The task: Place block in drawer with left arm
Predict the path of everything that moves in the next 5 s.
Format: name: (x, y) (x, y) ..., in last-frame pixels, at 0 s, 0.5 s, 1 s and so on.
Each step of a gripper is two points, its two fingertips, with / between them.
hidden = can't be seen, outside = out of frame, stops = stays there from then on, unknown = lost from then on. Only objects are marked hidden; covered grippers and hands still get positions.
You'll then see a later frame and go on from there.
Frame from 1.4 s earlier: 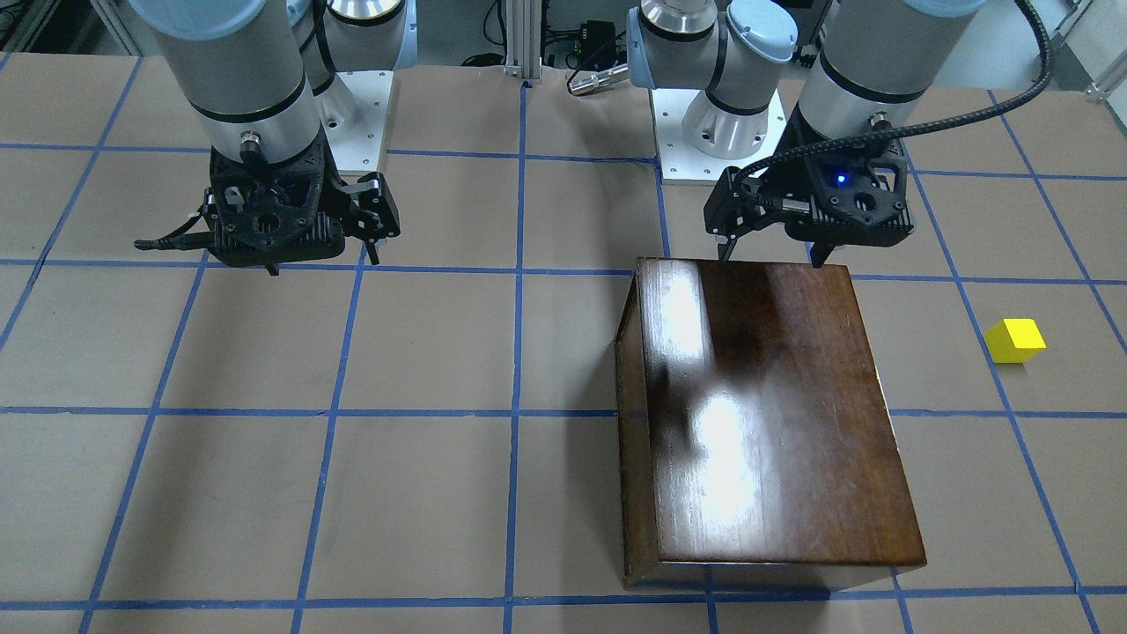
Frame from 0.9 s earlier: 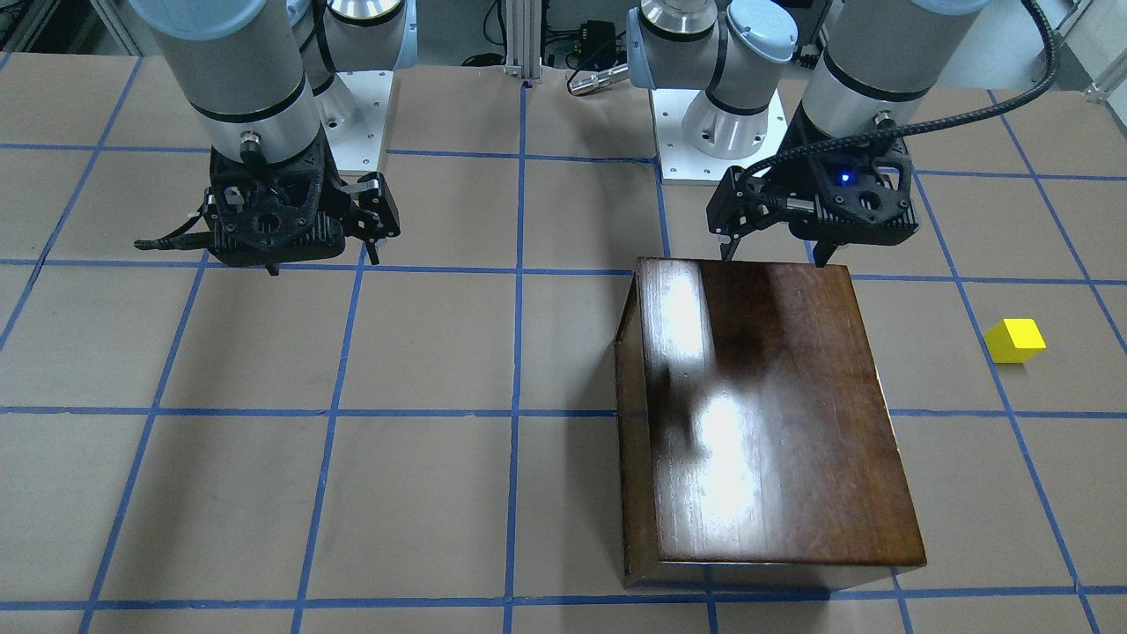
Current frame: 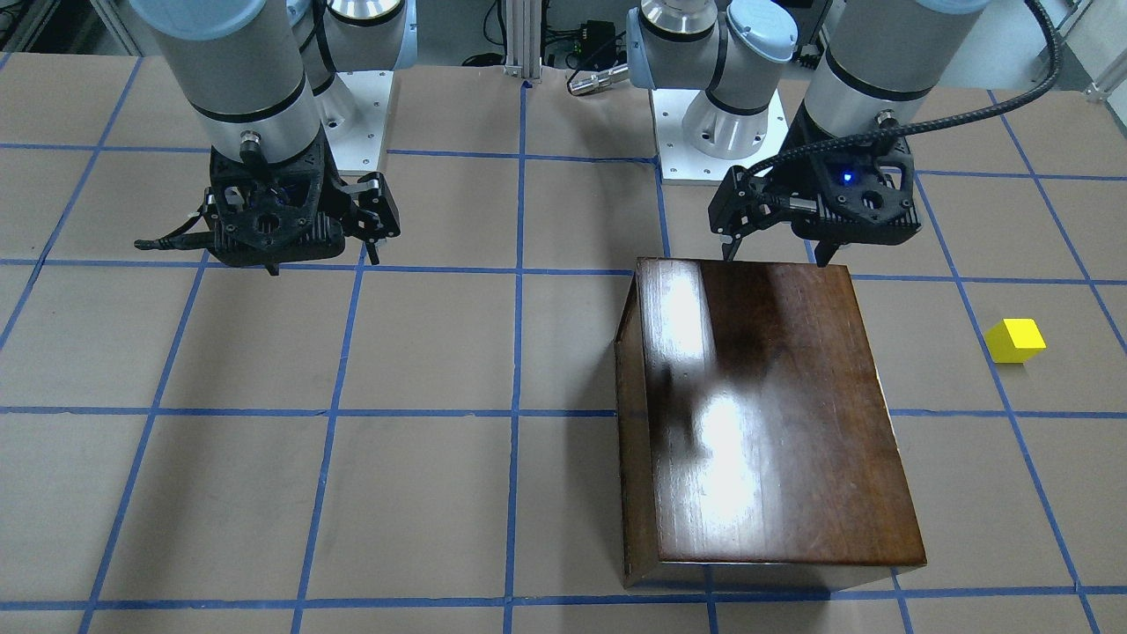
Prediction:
robot's left gripper: (816, 261)/(732, 256) (894, 271)/(810, 270) (1043, 258)/(968, 272) (1098, 278)/(1026, 289) (1083, 353)/(1017, 360) (1008, 411)/(957, 410) (958, 433)/(914, 423) (927, 440)/(885, 427) (909, 442)/(868, 428) (901, 447)/(861, 434) (915, 444)/(874, 431)

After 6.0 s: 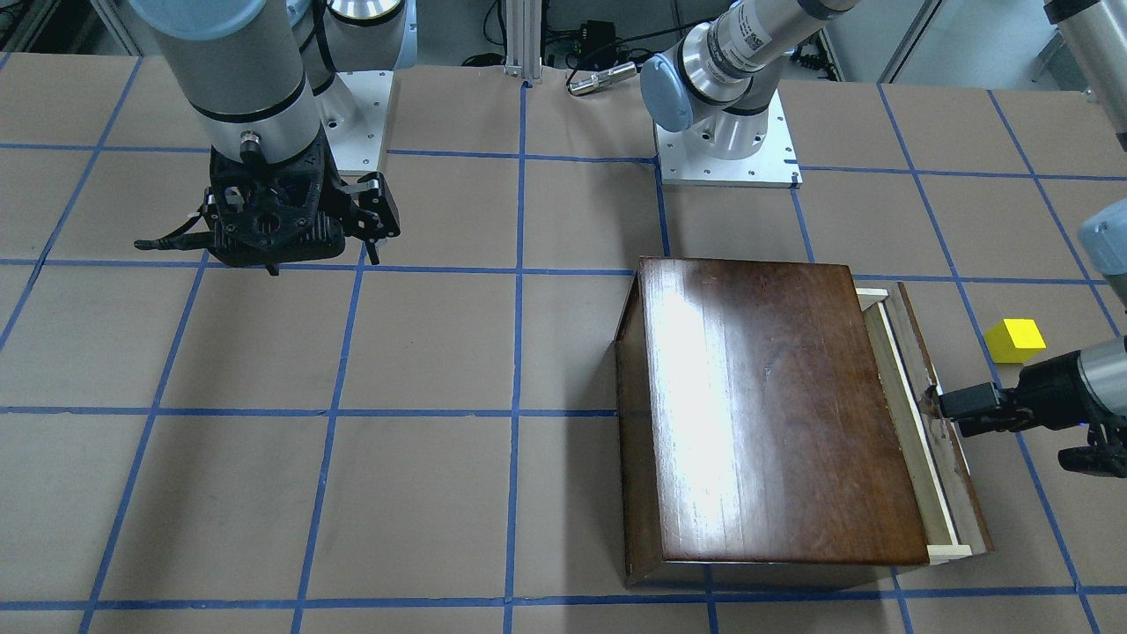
wooden drawer: (828, 421) (847, 421) (866, 421) (882, 421) stops
robot's left gripper: (963, 427)/(924, 420) (983, 421)/(945, 415) (997, 416)/(960, 411) (1010, 410)/(973, 406) (1047, 387)/(1004, 382) (1078, 288)/(1025, 279) (1025, 241)/(963, 235) (920, 255)/(845, 258) (848, 275)/(767, 277) (844, 292)/(759, 287) (844, 275)/(759, 271)

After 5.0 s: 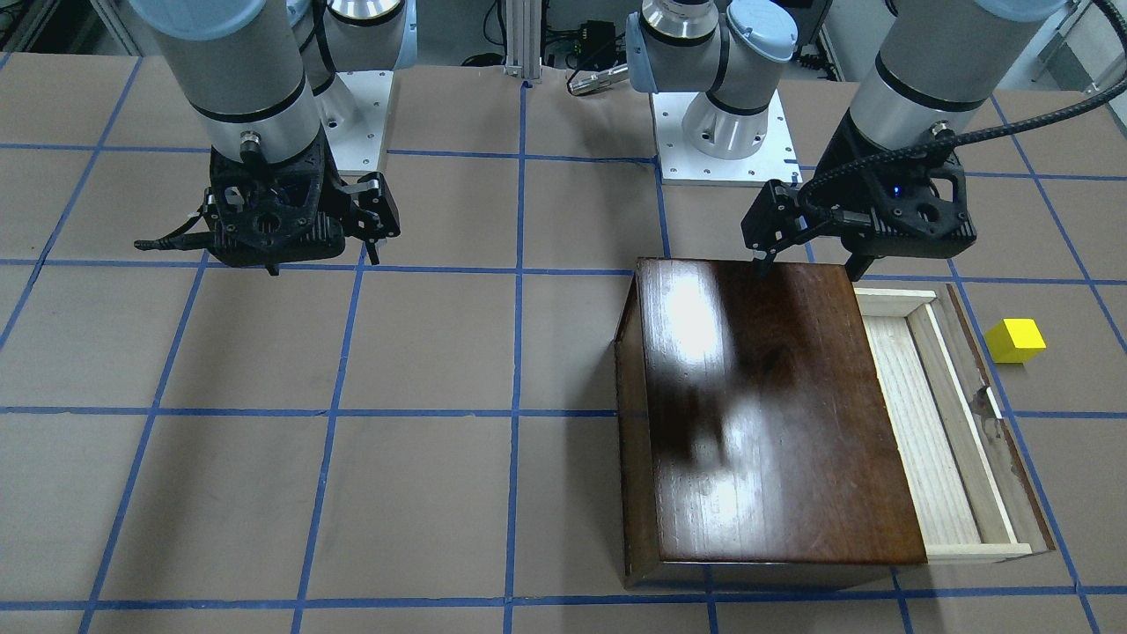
robot's left gripper: (844, 276)/(758, 272) (849, 270)/(763, 267) (890, 273)/(802, 265) (994, 268)/(907, 247) (1090, 260)/(1010, 226) (1119, 289)/(1054, 240) (1086, 326)/(1042, 274) (1052, 348)/(1022, 298) (1029, 357)/(1005, 307) (1016, 367)/(994, 318) (1012, 367)/(993, 328)

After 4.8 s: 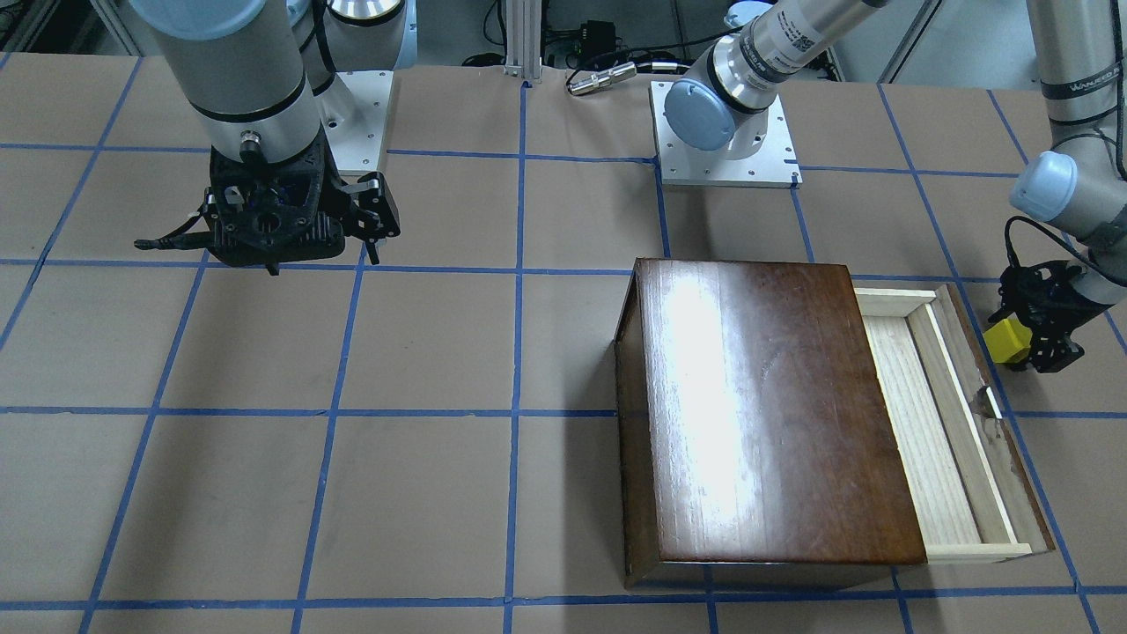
yellow block: (1011, 340) (1008, 338) (1009, 338) (1050, 334) (1107, 329) (1072, 350) (1005, 380) (970, 391) (946, 396) (921, 401) (912, 403)
robot's left gripper: (1015, 370)/(992, 322) (1008, 363)/(994, 335) (1009, 363)/(996, 335) (1030, 362)/(1014, 333) (1120, 354)/(1099, 319) (1096, 386)/(1075, 345) (987, 418)/(970, 376) (918, 423)/(905, 383) (908, 427)/(893, 385) (932, 383)/(906, 315) (942, 307)/(898, 241)

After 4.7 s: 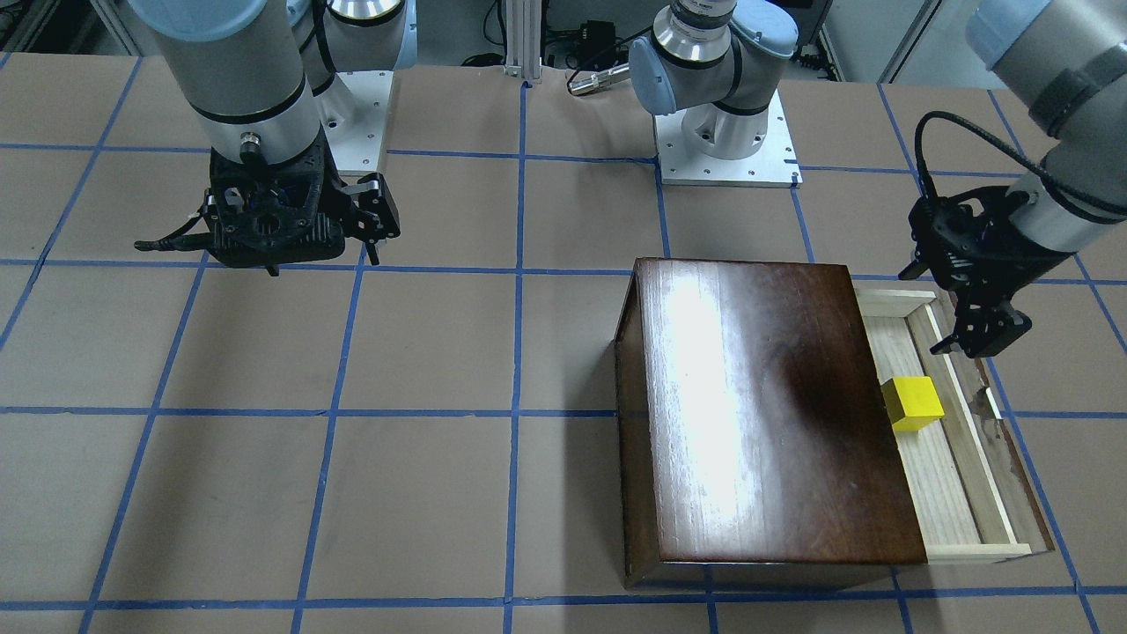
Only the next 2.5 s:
robot's left gripper: (933, 352)/(904, 284) (952, 286)/(893, 226) (911, 272)/(827, 241) (822, 253)/(737, 247) (791, 244)/(707, 243) (789, 243)/(705, 241)

